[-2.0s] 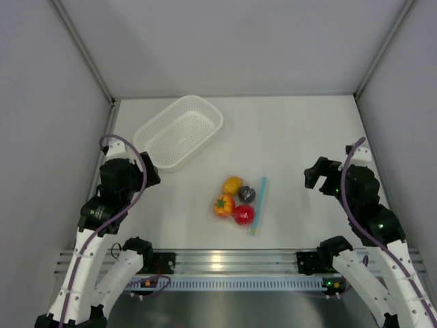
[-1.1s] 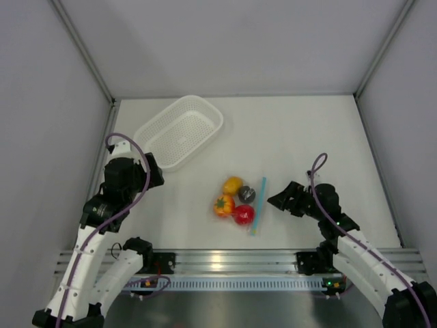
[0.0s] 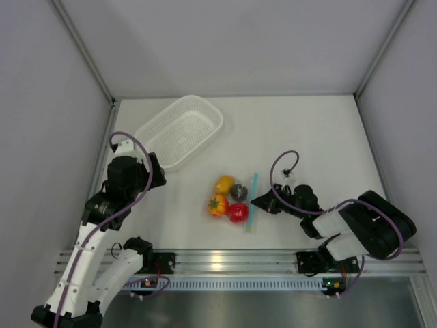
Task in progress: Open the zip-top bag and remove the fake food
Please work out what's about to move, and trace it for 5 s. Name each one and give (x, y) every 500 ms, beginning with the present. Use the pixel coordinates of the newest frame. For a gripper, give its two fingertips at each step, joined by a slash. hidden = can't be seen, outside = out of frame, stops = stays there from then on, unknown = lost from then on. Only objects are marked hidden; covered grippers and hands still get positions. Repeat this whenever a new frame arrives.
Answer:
clear zip-top bag with blue seal: (232, 200) (234, 183) (243, 184) (246, 195) (249, 205) (253, 209) (259, 212) (261, 212) (257, 207) (259, 198) (258, 194)
red fake apple: (238, 213) (238, 196) (248, 196) (253, 204) (258, 212) (262, 214) (268, 214) (272, 215) (267, 207) (268, 195) (268, 190)
orange fake tomato: (218, 205) (224, 195) (240, 201) (246, 211) (252, 220) (261, 221) (272, 221) (274, 219) (269, 216) (271, 207) (270, 202)
yellow fake lemon: (224, 185) (227, 174) (234, 179) (233, 192) (233, 204) (239, 208) (246, 212) (248, 211) (241, 207) (241, 203) (237, 201)
dark fake plum: (238, 193) (237, 179) (242, 182) (243, 192) (243, 202) (246, 206) (250, 208) (252, 210) (247, 204) (246, 197) (243, 195)
robot's left gripper: (137, 177)/(162, 171) (145, 176)/(170, 171) (178, 158)/(196, 161) (207, 163)/(219, 179) (218, 170)/(229, 194) (231, 184)/(237, 208) (242, 196)/(243, 204) (245, 201)/(245, 201) (241, 189)/(241, 189) (239, 183)/(239, 183) (237, 187)/(237, 187)
robot's right gripper: (251, 201)/(252, 201) (249, 181)/(249, 181) (249, 181)/(249, 181) (246, 189)/(246, 189) (246, 197)/(246, 197) (246, 202)/(247, 202) (250, 202)/(250, 202) (254, 206)/(259, 198) (275, 208)/(285, 194) (277, 203)/(284, 190) (286, 192)/(295, 179)

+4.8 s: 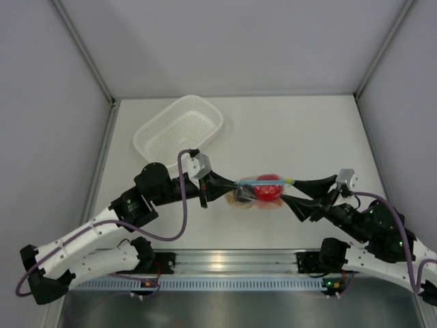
clear zip-top bag with blue seal: (258, 191) (256, 198) (255, 204) (254, 206) (254, 206) (254, 204) (254, 204) (256, 207) (256, 211) (254, 212) (251, 213)
red fake apple: (268, 187) (268, 194) (267, 200) (266, 203) (266, 203) (266, 201) (266, 201) (262, 202) (255, 209) stops
orange fake tomato: (270, 200) (269, 208) (268, 214) (267, 217) (267, 216) (267, 214) (267, 214) (273, 215) (272, 216) (270, 216) (268, 216)
yellow fake lemon: (238, 199) (235, 204) (234, 208) (234, 208) (233, 208) (233, 206) (233, 206) (248, 215) (258, 216) stops
dark fake plum: (244, 193) (243, 199) (242, 203) (241, 204) (240, 204) (240, 203) (240, 202) (240, 209) (241, 212) (241, 215) (240, 219)
robot's left gripper: (237, 185)/(237, 185) (238, 191)/(238, 191) (237, 193)/(237, 193) (237, 192)/(237, 192) (237, 191)/(237, 191) (237, 191)/(237, 191) (237, 190)/(237, 190) (237, 193)/(238, 200) (245, 197)/(247, 209) (249, 206)/(249, 206) (249, 204)/(249, 204)
robot's right gripper: (281, 194)/(290, 181) (283, 197)/(291, 182) (283, 198)/(284, 196) (280, 203)/(281, 198) (284, 208)/(288, 193) (283, 203)/(284, 197) (282, 202)/(283, 199) (275, 192)/(275, 191) (254, 204)/(255, 203) (255, 204)/(255, 204) (256, 209)/(259, 200)

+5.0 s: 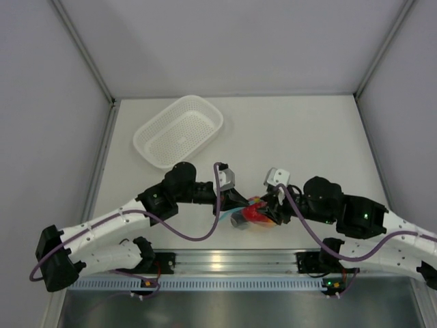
clear zip-top bag with blue seal: (251, 213) (252, 216) (253, 219) (255, 219) (259, 218) (263, 218) (267, 218) (270, 218) (269, 218) (266, 221) (262, 223)
red fake apple: (254, 210) (255, 212) (255, 215) (254, 213) (256, 213) (259, 212) (263, 211) (266, 210) (266, 211) (262, 216) (258, 219)
orange fake tomato: (268, 217) (271, 219) (274, 221) (276, 220) (280, 221) (284, 220) (289, 218) (294, 217) (292, 217) (288, 220) (281, 226)
yellow fake lemon: (259, 219) (259, 223) (260, 227) (261, 226) (265, 225) (270, 226) (275, 227) (280, 229) (279, 229) (274, 231) (264, 232)
dark fake plum: (240, 219) (241, 221) (242, 224) (244, 222) (247, 223) (251, 223) (256, 223) (261, 223) (260, 224) (256, 227) (249, 226)
robot's left gripper: (249, 204)/(249, 204) (249, 206)/(249, 206) (248, 207)/(248, 207) (250, 201)/(251, 207) (255, 199)/(255, 204) (255, 201)/(256, 204) (257, 200)/(257, 201) (260, 198)/(260, 199) (258, 201)/(258, 202) (255, 206)/(255, 207) (253, 209)/(253, 210)
robot's right gripper: (256, 209)/(260, 200) (259, 212)/(263, 200) (256, 207)/(256, 206) (252, 205)/(252, 205) (254, 205)/(254, 205) (254, 203)/(254, 203) (258, 201)/(258, 201) (263, 198)/(263, 198) (264, 198)/(264, 198) (259, 205)/(259, 205) (254, 211)/(257, 204)

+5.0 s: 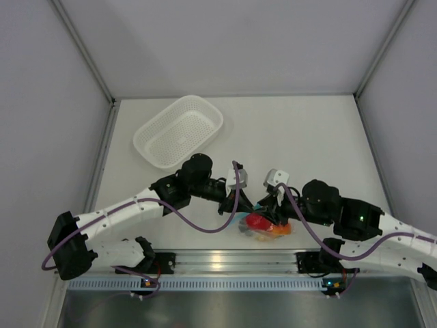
clear zip-top bag with blue seal: (262, 223) (258, 223) (255, 223) (257, 211) (271, 205) (252, 208) (251, 208) (252, 211) (253, 214) stops
red fake apple: (258, 219) (256, 218) (254, 217) (259, 206) (274, 200) (261, 202) (261, 200) (263, 202) (265, 206) stops
orange fake tomato: (281, 227) (277, 225) (274, 224) (276, 211) (290, 208) (264, 212) (263, 212) (265, 214) (265, 219) (264, 222) (263, 223)
yellow fake lemon: (264, 232) (259, 230) (256, 229) (255, 220) (268, 218) (237, 223) (234, 223) (236, 225) (236, 227) (236, 231) (236, 231)
dark fake plum: (248, 226) (243, 224) (240, 223) (242, 214) (255, 210) (245, 215) (246, 214) (249, 216) (250, 219) stops
robot's left gripper: (253, 209)/(253, 210) (253, 210)/(253, 211) (252, 208)/(252, 209) (250, 201)/(250, 203) (240, 206)/(241, 207) (233, 211)/(234, 212) (237, 207)/(237, 208) (240, 210)/(240, 211) stops
robot's right gripper: (254, 210)/(257, 204) (253, 207)/(254, 203) (254, 206)/(254, 206) (267, 193)/(268, 193) (287, 184)/(288, 183) (287, 185)/(293, 179) (268, 185)/(282, 181) (262, 192)/(275, 191) (268, 194)/(280, 195) (277, 191)/(280, 192) (274, 191)/(284, 192)

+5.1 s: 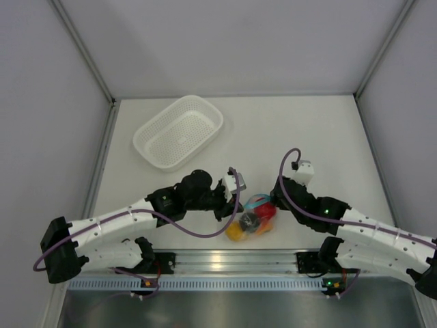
clear zip-top bag with blue seal: (253, 217) (251, 201) (250, 179) (252, 187) (255, 189) (257, 191) (257, 193) (258, 192) (256, 191) (252, 188) (249, 183)
red fake apple: (265, 208) (266, 196) (258, 170) (257, 176) (260, 177) (265, 180) (266, 184) (268, 182) (264, 181) (260, 180) (254, 177)
orange fake tomato: (263, 223) (261, 210) (259, 178) (261, 188) (264, 190) (267, 193) (265, 199) (266, 197) (264, 197) (259, 190) (252, 182)
yellow fake lemon: (236, 231) (234, 213) (239, 191) (243, 207) (245, 209) (245, 208) (243, 211) (243, 210) (241, 211) (238, 204) (233, 195)
dark fake plum: (249, 223) (250, 207) (246, 185) (252, 195) (255, 197) (257, 198) (256, 201) (255, 198) (252, 197) (246, 195) (239, 192)
robot's left gripper: (242, 208)/(243, 209) (243, 191)/(243, 192) (236, 185)/(237, 186) (241, 191)/(242, 192) (248, 192)/(249, 193) (249, 192)/(250, 193) (249, 191)/(249, 192) (243, 189)/(244, 190) (231, 195)/(233, 196) (239, 183)/(249, 193) (248, 186)/(250, 187)
robot's right gripper: (272, 192)/(284, 194) (261, 182)/(276, 182) (260, 173)/(277, 173) (261, 177)/(276, 179) (261, 166)/(278, 168) (271, 168)/(285, 170) (277, 167)/(283, 168) (283, 163)/(283, 163) (278, 163)/(278, 163) (279, 161)/(279, 161) (273, 166)/(273, 165)

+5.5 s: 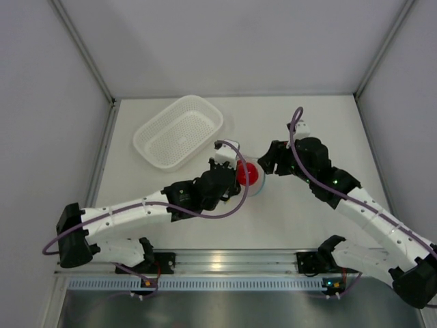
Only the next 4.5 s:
clear zip-top bag with blue seal: (244, 177) (244, 189) (241, 186) (237, 183) (235, 191) (233, 200) (234, 201) (235, 202) (240, 206) (246, 208)
red fake apple: (247, 174) (250, 191) (246, 186) (243, 184) (236, 188) (230, 193) (230, 194) (231, 196) (235, 198) (242, 200)
orange fake tomato: (244, 172) (245, 183) (238, 178) (236, 175) (236, 183) (236, 190) (238, 192) (240, 194) (246, 197) (253, 201)
yellow fake lemon: (227, 186) (231, 192) (227, 190) (223, 188) (233, 203) (241, 217) (244, 216) (246, 215) (249, 218) (254, 223)
dark fake plum: (232, 189) (234, 196) (231, 196) (228, 194) (233, 201) (237, 210) (238, 211) (238, 212) (238, 216) (244, 219)
robot's left gripper: (235, 168)/(235, 168) (235, 172)/(235, 172) (229, 173)/(229, 173) (227, 170)/(227, 170) (223, 177)/(223, 177) (218, 194)/(220, 193) (221, 192)/(227, 192) (224, 183)/(230, 183) (226, 191)/(238, 190) (231, 198)/(244, 198)
robot's right gripper: (258, 161)/(272, 159) (242, 181)/(255, 178) (255, 187)/(273, 187) (255, 194)/(260, 195) (259, 174)/(259, 174) (255, 182)/(255, 182) (252, 180)/(252, 180) (248, 185)/(248, 185) (249, 189)/(249, 189) (253, 190)/(253, 190)

